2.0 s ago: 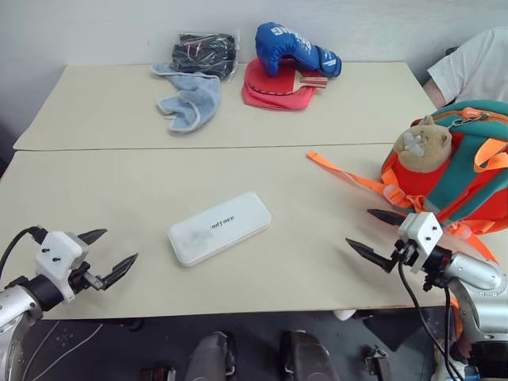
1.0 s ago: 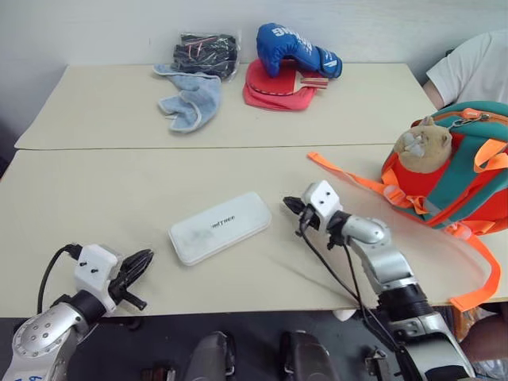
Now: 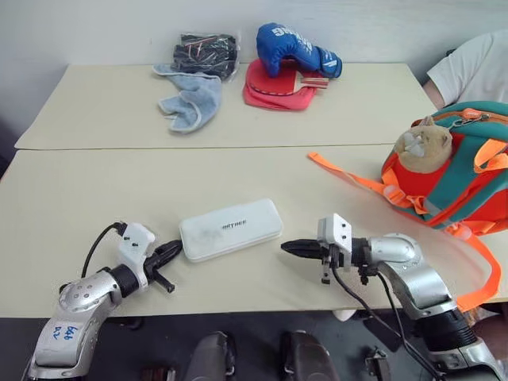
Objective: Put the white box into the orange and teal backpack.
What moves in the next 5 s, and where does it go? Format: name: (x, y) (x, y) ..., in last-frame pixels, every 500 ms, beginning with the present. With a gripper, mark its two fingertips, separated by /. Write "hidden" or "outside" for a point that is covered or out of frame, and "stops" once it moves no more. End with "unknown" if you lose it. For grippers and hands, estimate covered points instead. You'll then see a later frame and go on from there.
white plastic box: (231, 230) (233, 230) (231, 232) (237, 233) (240, 234) (252, 243) (271, 247) (274, 247) (267, 246) (257, 245) (259, 232)
orange and teal backpack: (459, 168) (459, 168) (461, 170) (459, 168) (459, 168) (460, 169) (464, 173) (467, 175) (468, 177) (469, 178) (465, 173)
beige plush zipper charm: (423, 147) (425, 147) (426, 148) (422, 147) (423, 147) (425, 148) (432, 151) (437, 152) (440, 154) (442, 155) (434, 151)
left gripper: (184, 244)/(182, 240) (186, 244)/(183, 240) (181, 246)/(179, 242) (180, 246)/(178, 243) (191, 239)/(188, 235) (202, 240)/(197, 235) (217, 249)/(207, 241) (216, 229)/(208, 233) (232, 234)/(223, 239) (244, 241)/(236, 246) (243, 236)/(236, 236)
right gripper: (280, 247)/(282, 244) (278, 213)/(279, 210) (287, 244)/(289, 241) (296, 237)/(298, 234) (294, 224)/(296, 221) (304, 246)/(305, 243) (326, 248)/(328, 245) (330, 248)/(332, 244) (321, 251)/(323, 248) (314, 254)/(316, 251) (399, 247)/(426, 235)

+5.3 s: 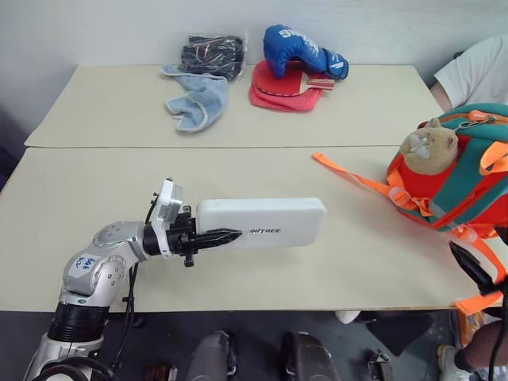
white plastic box: (260, 224) (229, 208) (191, 184) (170, 168) (217, 160) hidden hidden hidden hidden hidden hidden
orange and teal backpack: (463, 171) (421, 164) (370, 157) (341, 170) (338, 177) (337, 179) (336, 181) (336, 179) (332, 177) (329, 176) (322, 177)
beige plush zipper charm: (429, 149) (373, 141) (302, 131) (288, 171) (291, 190) (284, 193) (275, 193) (267, 180) (247, 156) (227, 132) (226, 172)
left gripper: (242, 233)/(236, 229) (217, 216)/(211, 214) (187, 191)/(180, 192) (164, 180)/(159, 180) (205, 175)/(199, 173) (231, 175)/(228, 161) (250, 176)/(252, 146) (236, 160)/(231, 129) (227, 148)/(222, 125) (218, 137)/(212, 120) (222, 176)/(216, 166)
right gripper: (449, 242)/(492, 225) (364, 210)/(391, 201) (280, 194)/(286, 192) (310, 226)/(314, 222) (317, 237)/(321, 233) (310, 238)/(314, 234) (304, 237)/(308, 233) (302, 233)/(306, 230) stops

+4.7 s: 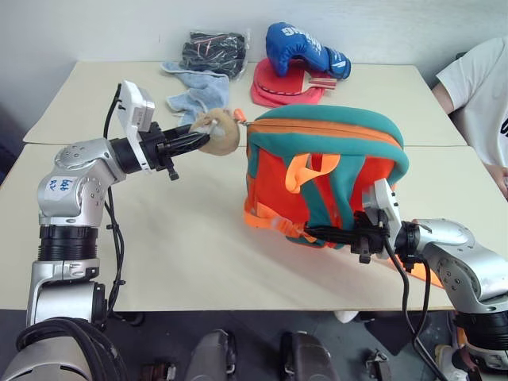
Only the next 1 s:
beige plush zipper charm: (216, 133) (233, 198) (220, 196)
left gripper: (210, 137)/(204, 125) (229, 202)/(224, 193) (214, 205)/(204, 188)
right gripper: (303, 230)/(307, 227) (303, 230)/(307, 227) (310, 216)/(332, 204)

